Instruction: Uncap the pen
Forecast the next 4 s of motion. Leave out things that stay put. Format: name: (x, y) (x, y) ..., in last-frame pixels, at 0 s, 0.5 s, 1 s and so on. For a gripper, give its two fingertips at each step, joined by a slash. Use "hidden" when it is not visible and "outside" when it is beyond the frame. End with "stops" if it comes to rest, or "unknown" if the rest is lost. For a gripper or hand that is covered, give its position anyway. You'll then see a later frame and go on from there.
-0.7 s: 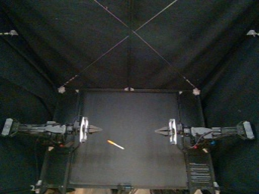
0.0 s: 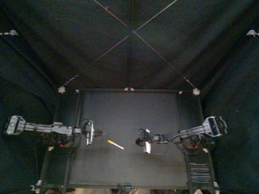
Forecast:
white pen with orange cap: (116, 145) (116, 145) (116, 145) (116, 145) (118, 145) (119, 138) (118, 133) (116, 132) (116, 131)
robot's left gripper: (104, 135)/(104, 135) (105, 134)/(105, 136) (105, 134)/(105, 136) (105, 134)/(105, 136) (105, 134)/(105, 136) (106, 131)/(105, 137) (107, 126)/(107, 136) stops
robot's right gripper: (137, 147)/(137, 147) (127, 151)/(128, 146) (124, 153)/(125, 145) (123, 152)/(125, 144) (124, 150)/(125, 148) (127, 140)/(127, 137) (125, 136)/(125, 133) (123, 135)/(123, 132) (123, 135)/(123, 132)

